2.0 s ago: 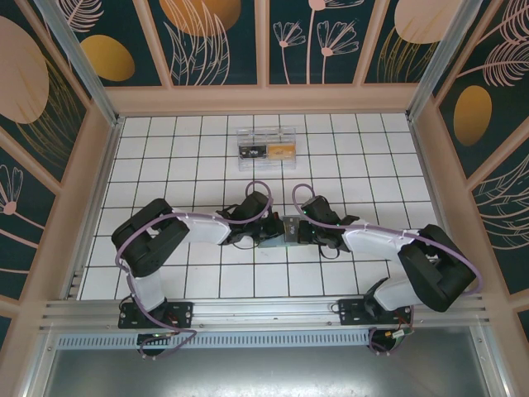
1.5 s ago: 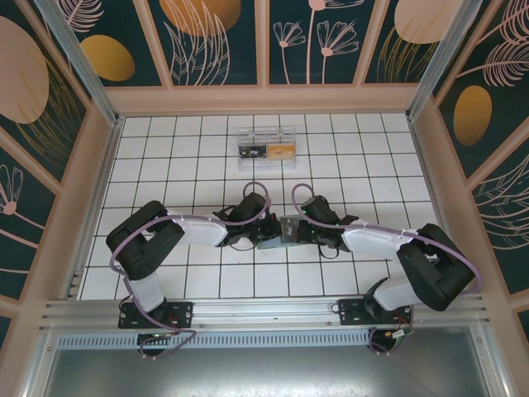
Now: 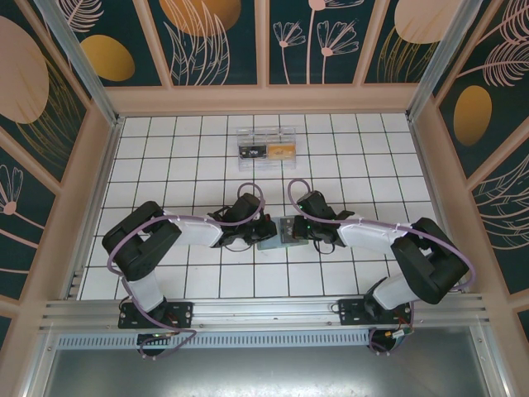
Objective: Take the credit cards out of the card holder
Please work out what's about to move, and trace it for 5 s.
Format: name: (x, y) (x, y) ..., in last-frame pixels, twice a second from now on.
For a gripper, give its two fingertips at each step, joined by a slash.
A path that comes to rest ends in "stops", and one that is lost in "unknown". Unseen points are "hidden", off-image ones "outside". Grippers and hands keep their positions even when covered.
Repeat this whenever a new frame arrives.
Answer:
robot's left gripper: (275, 232)/(276, 231) (278, 233)/(281, 231) (282, 232)/(287, 231) (275, 228)/(281, 227) (279, 228)/(285, 227) (279, 230)/(285, 229) (276, 231)/(282, 229) (279, 231)/(283, 230) (280, 231)/(280, 231) (276, 231)/(277, 231) (271, 233)/(272, 233)

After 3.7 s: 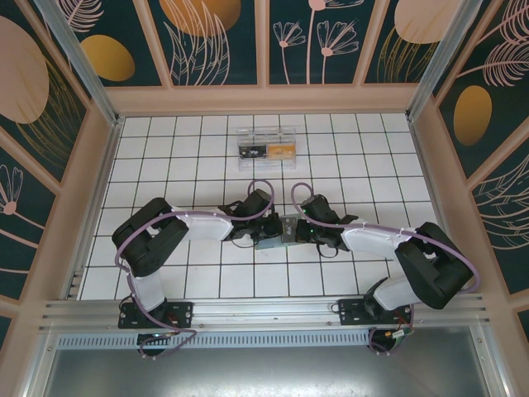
black credit card: (288, 230) (286, 230) (284, 231) (284, 231) (284, 231) (284, 231) (284, 231) (284, 231) (284, 231) (282, 230) (277, 230)
robot's left gripper: (280, 231)/(281, 231) (279, 231)/(279, 231) (275, 232)/(275, 231) (270, 232)/(271, 232) (275, 227)/(280, 225) (274, 232)/(280, 230) (274, 231)/(279, 230) (272, 231)/(278, 230) (276, 231)/(281, 230) (278, 230)/(278, 230) (270, 231)/(271, 230)

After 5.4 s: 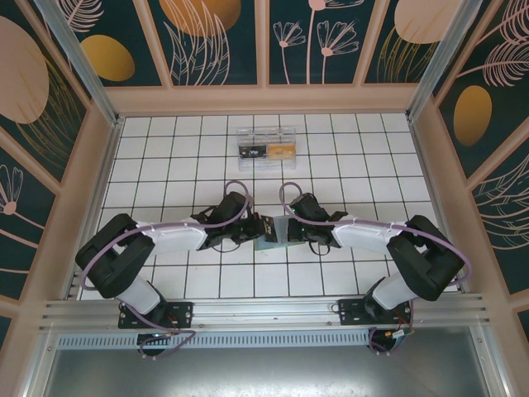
black credit card: (269, 229) (257, 203) hidden hidden hidden hidden hidden hidden hidden hidden hidden
robot's left gripper: (264, 229)/(264, 229) (253, 214)/(253, 214) (242, 179)/(243, 179) (246, 167)/(246, 168) (250, 151)/(250, 152) (250, 157)/(250, 157) (248, 155)/(248, 156) (250, 155)/(250, 155) (250, 150)/(251, 158) (247, 139)/(249, 148) (248, 134)/(251, 145)
robot's right gripper: (294, 230)/(294, 230) (293, 215)/(300, 215) (304, 205)/(329, 205) (314, 202)/(340, 203) (314, 202)/(340, 204) (314, 202)/(340, 204) (313, 204)/(339, 206) (312, 205)/(338, 206) stops

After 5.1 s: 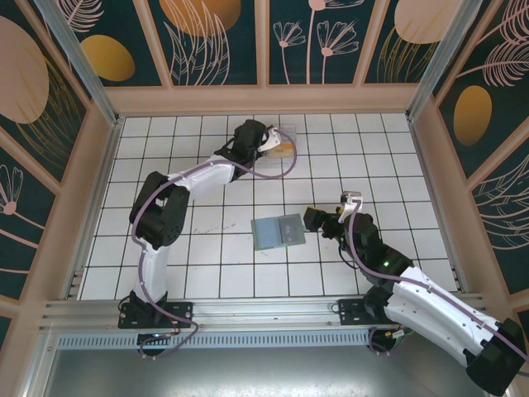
robot's left gripper: (247, 129)/(252, 141) (212, 121)/(244, 131) (214, 195)/(233, 191) (241, 231)/(242, 231) (248, 238)/(248, 238) (250, 238)/(251, 237) (251, 237)/(252, 237) (247, 235)/(248, 235) (242, 227)/(242, 227) (239, 222)/(241, 222) (261, 221)/(262, 220)
robot's right gripper: (310, 207)/(336, 209) (302, 215)/(326, 215) (288, 230)/(307, 228) (281, 232)/(301, 231) (279, 231)/(299, 230) (277, 233)/(297, 231) (272, 232)/(292, 231) (270, 228)/(295, 226) (264, 225)/(287, 223) (254, 227)/(273, 225) (295, 224)/(297, 224)

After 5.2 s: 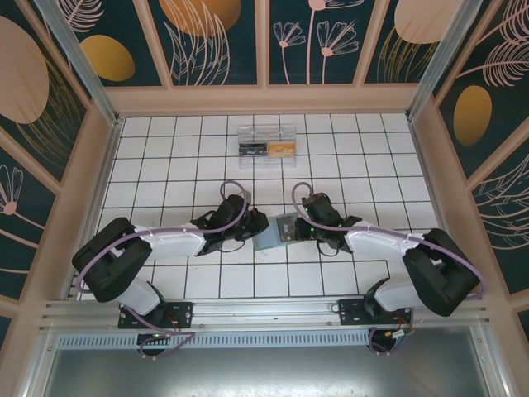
black credit card: (287, 228) (286, 228) (285, 227) (285, 227) (285, 227) (285, 227) (285, 228) (283, 228) (280, 229) (276, 230) (273, 231)
robot's left gripper: (266, 222)/(268, 221) (269, 224)/(274, 222) (274, 227)/(278, 225) (273, 231)/(277, 229) (275, 231)/(277, 230) (276, 231)/(279, 229) (274, 231)/(277, 229) (275, 231)/(276, 231) (272, 232)/(273, 232) (266, 235)/(267, 235) (261, 237)/(262, 237)

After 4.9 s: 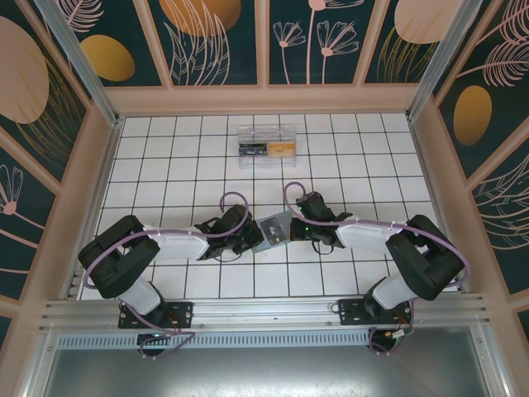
black credit card: (274, 231) (272, 231) (271, 231) (270, 231) (261, 230) (251, 229) (242, 208) hidden hidden hidden hidden
robot's left gripper: (261, 237)/(261, 237) (265, 235)/(267, 234) (263, 238)/(268, 236) (267, 236)/(268, 236) (263, 237)/(264, 237) (251, 238)/(251, 238) (241, 214)/(241, 214) (240, 190)/(240, 190) (246, 173)/(246, 173) (245, 160)/(245, 160) (246, 155)/(246, 155)
robot's right gripper: (294, 229)/(294, 229) (288, 230)/(288, 230) (284, 232)/(285, 232) (283, 233)/(283, 233) (283, 233)/(283, 233) (283, 233)/(283, 233) (285, 214)/(292, 213) (302, 212)/(326, 211) (311, 211)/(336, 213) stops

